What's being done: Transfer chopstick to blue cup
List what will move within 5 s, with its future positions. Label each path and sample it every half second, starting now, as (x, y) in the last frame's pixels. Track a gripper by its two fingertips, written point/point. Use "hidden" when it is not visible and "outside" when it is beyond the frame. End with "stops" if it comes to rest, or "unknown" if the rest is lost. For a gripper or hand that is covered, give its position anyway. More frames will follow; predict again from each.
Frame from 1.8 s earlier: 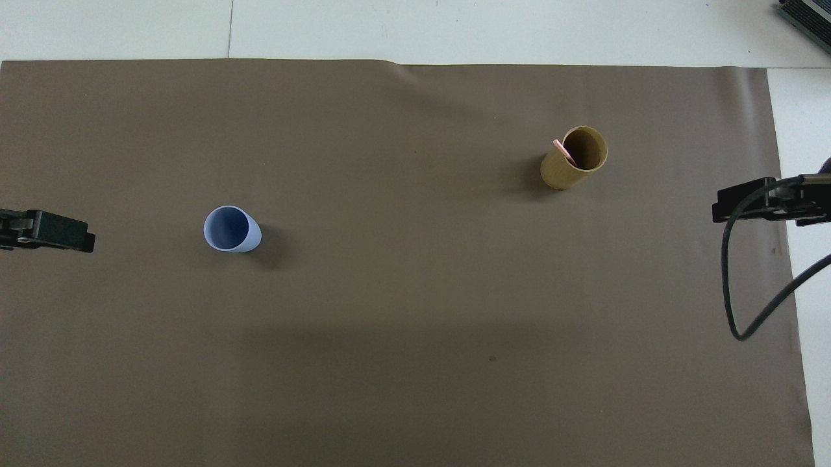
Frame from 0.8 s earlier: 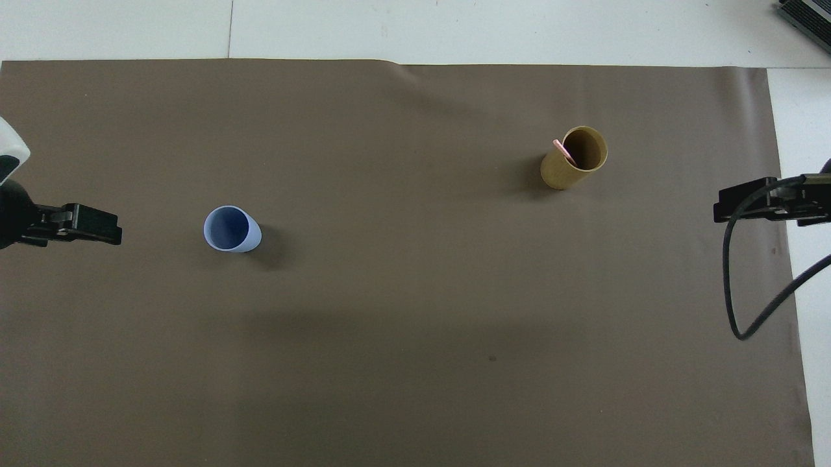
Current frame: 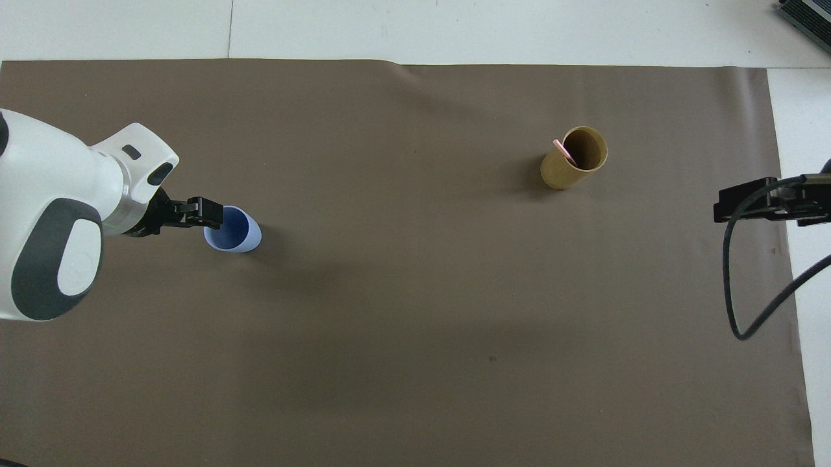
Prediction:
blue cup: (232, 230) (232, 230) (232, 230) (232, 228) (254, 211) (332, 213) (403, 225) (427, 229) (432, 233) (428, 226) (426, 222)
robot's left gripper: (210, 220)/(154, 226) (229, 215)/(179, 222) (231, 234)/(185, 241) (216, 236)/(205, 238) (204, 211)/(201, 211) (322, 224)/(319, 225) (383, 225)/(381, 226) (410, 235)/(407, 236) (408, 234)/(405, 235) (412, 224)/(396, 230) (393, 195)/(342, 216)
robot's right gripper: (801, 215)/(722, 212) (801, 215)/(722, 212) (801, 215)/(722, 212) (801, 215)/(722, 212) (801, 215)/(722, 212) (804, 215)/(725, 212) (794, 208)/(717, 205) (701, 172)/(633, 176) (626, 137)/(566, 146) (591, 127)/(542, 136) (574, 126)/(544, 135)

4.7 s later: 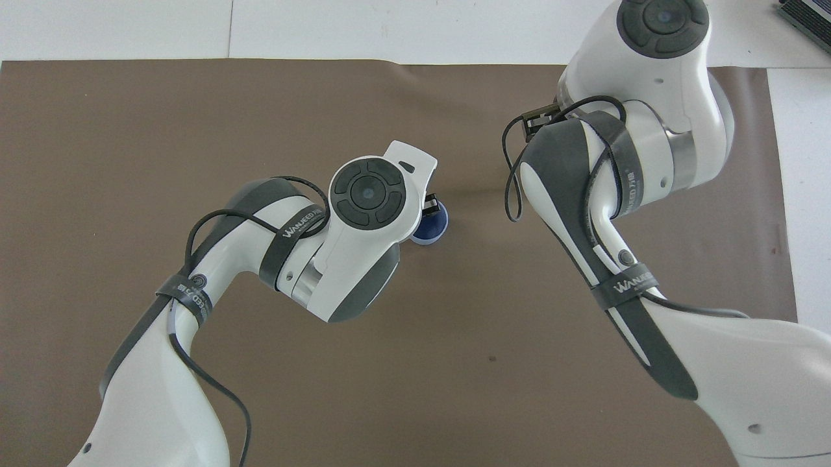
pink chopstick: hidden hidden hidden (628, 143) (597, 151) (505, 170) (443, 201) (431, 218) hidden hidden (410, 243)
robot's left gripper: (412, 214)/(383, 225) (355, 185)/(301, 206) (220, 194)/(157, 200) (161, 205)/(95, 204) (106, 236)/(37, 235) (109, 234)/(38, 231) (81, 236)/(4, 234) stops
robot's right gripper: (583, 123)/(540, 133) (578, 127)/(551, 135) (574, 132)/(569, 133) (625, 120)/(619, 121) (655, 130)/(648, 130) (518, 151)/(512, 151) (447, 181)/(441, 182) (442, 198)/(437, 199) (442, 206)/(434, 209) (453, 199)/(423, 208) (594, 163)/(526, 166)

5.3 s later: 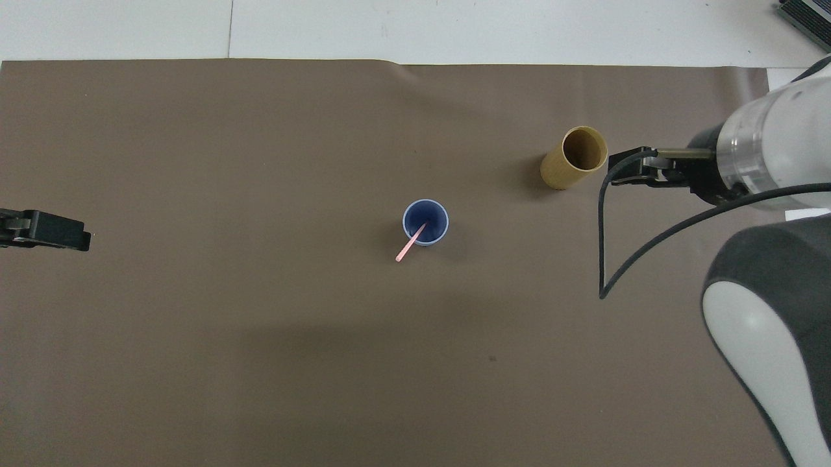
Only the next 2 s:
robot's right gripper: (695, 183)/(622, 176) (756, 236)/(678, 225) (771, 233)/(694, 222) (777, 220)/(701, 211) (776, 212)/(700, 204)

